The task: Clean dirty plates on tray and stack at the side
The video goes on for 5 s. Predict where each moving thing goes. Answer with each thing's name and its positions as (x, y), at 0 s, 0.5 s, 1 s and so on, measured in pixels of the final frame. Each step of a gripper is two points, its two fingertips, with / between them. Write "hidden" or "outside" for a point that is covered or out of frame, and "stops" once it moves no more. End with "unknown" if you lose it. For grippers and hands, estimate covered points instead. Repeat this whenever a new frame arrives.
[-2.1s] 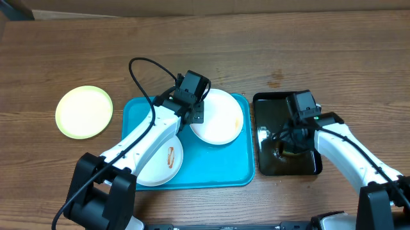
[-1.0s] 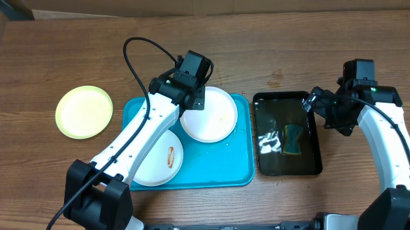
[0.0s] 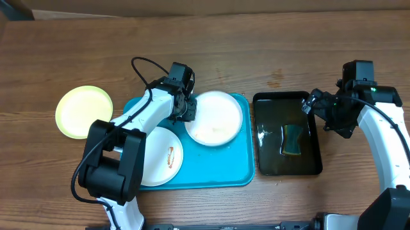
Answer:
pale pink plate: (213, 118) (217, 119) (226, 115) (243, 108) (260, 100) (272, 92) (280, 87) (287, 87) (288, 86) (286, 84) (284, 82)
robot's left gripper: (182, 114)/(189, 115) (189, 117)/(189, 117) (192, 99)/(192, 99) (213, 96)/(214, 96) (233, 90)/(233, 90) (241, 81)/(241, 81) (256, 75)/(256, 75) (270, 79)/(270, 79) (259, 70)/(259, 70) (257, 68)/(257, 68) (261, 71)/(261, 71)
robot's right gripper: (304, 108)/(331, 126) (304, 108)/(331, 126) (304, 108)/(331, 126) (316, 90)/(344, 107) (333, 57)/(361, 76) (358, 58)/(387, 80) stops

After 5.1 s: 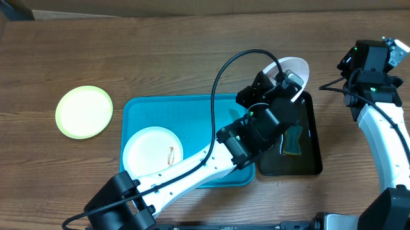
pale pink plate: (284, 82) (244, 82) (100, 91) (78, 101) (82, 112) stops
white plate: (153, 156) (153, 156) (153, 156) (153, 156) (153, 156) (153, 156) (154, 156) (157, 155) (182, 152) (196, 154) (204, 150)
robot's left gripper: (260, 74)/(260, 74) (207, 71)/(207, 71) (78, 109)/(78, 109) (58, 122)/(58, 122) (57, 136)/(64, 123) (101, 147)/(114, 129) (119, 151)/(138, 141) (126, 158)/(140, 151) (158, 144)/(169, 139) (177, 142)/(188, 140) (177, 146)/(179, 146)

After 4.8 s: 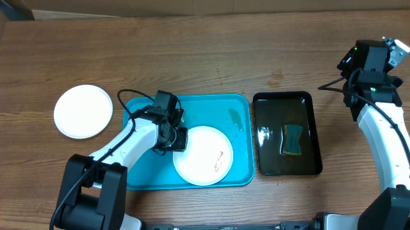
white plate: (202, 155) (206, 142) (202, 130) stops
robot's left gripper: (176, 146)/(183, 146) (178, 140)/(178, 140) (168, 132)/(178, 130) (166, 132)/(177, 130) (171, 133)/(174, 132) stops
robot's right gripper: (359, 58)/(388, 80) (359, 58)/(388, 80) (359, 58)/(388, 80) (359, 58)/(388, 80) (358, 55)/(387, 77) (325, 100)/(354, 118) (292, 124)/(321, 138) (276, 127)/(308, 134) (279, 139)/(295, 144) (273, 142)/(299, 150) (284, 153)/(285, 153)

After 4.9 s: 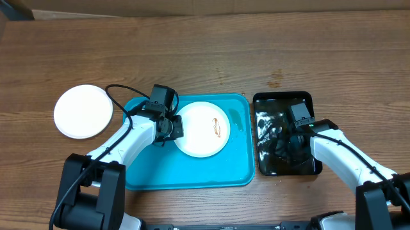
green and yellow sponge: hidden (287, 148) (289, 146) (290, 147) (290, 149) (288, 140) (287, 137) (289, 135) (288, 137) (262, 129) (221, 113)
robot's right gripper: (280, 152)/(289, 155) (272, 140)/(301, 148) (272, 130)/(299, 136) (274, 134)/(299, 139) (284, 147)/(294, 149) (289, 136)/(289, 136) (289, 135)/(289, 135) (289, 139)/(290, 139) (289, 126)/(289, 126) (274, 127)/(274, 127) (219, 117)/(219, 117)

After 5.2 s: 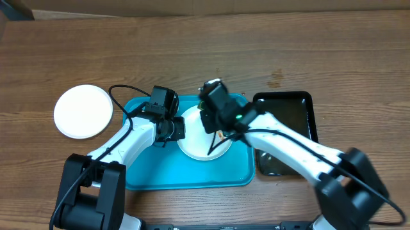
green and yellow sponge: (205, 106) hidden hidden hidden hidden (215, 135) (213, 141) (212, 142) (209, 140) (207, 132) (211, 117)
robot's right gripper: (212, 114)/(212, 113) (215, 109)/(215, 109) (220, 115)/(220, 115) (217, 118)/(218, 118) (219, 125)/(219, 125) (219, 136)/(219, 136) (218, 140)/(218, 140) (218, 142)/(218, 142) (213, 138)/(213, 138) (210, 132)/(210, 132) (203, 126)/(203, 126)

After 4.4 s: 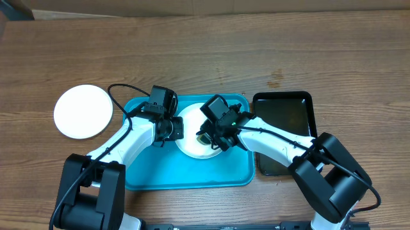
green and yellow sponge: (206, 135) (210, 120) (215, 106) (242, 105) (279, 134) (281, 141) (283, 142) hidden (285, 137) (285, 137) (282, 135)
robot's left gripper: (175, 132)/(176, 132) (175, 132)/(176, 132) (176, 132)/(176, 132) (177, 132)/(177, 132) (177, 132)/(177, 132) (177, 132)/(178, 132) (172, 132)/(182, 132) (171, 132)/(183, 132) stops
robot's right gripper: (210, 133)/(210, 133) (205, 128)/(205, 128) (198, 111)/(198, 111) (245, 109)/(246, 109) (283, 136)/(284, 136) (271, 135)/(297, 142) (282, 135)/(285, 136) (281, 151)/(284, 151) (268, 131)/(297, 137) (272, 123)/(291, 127) (271, 124)/(294, 128)

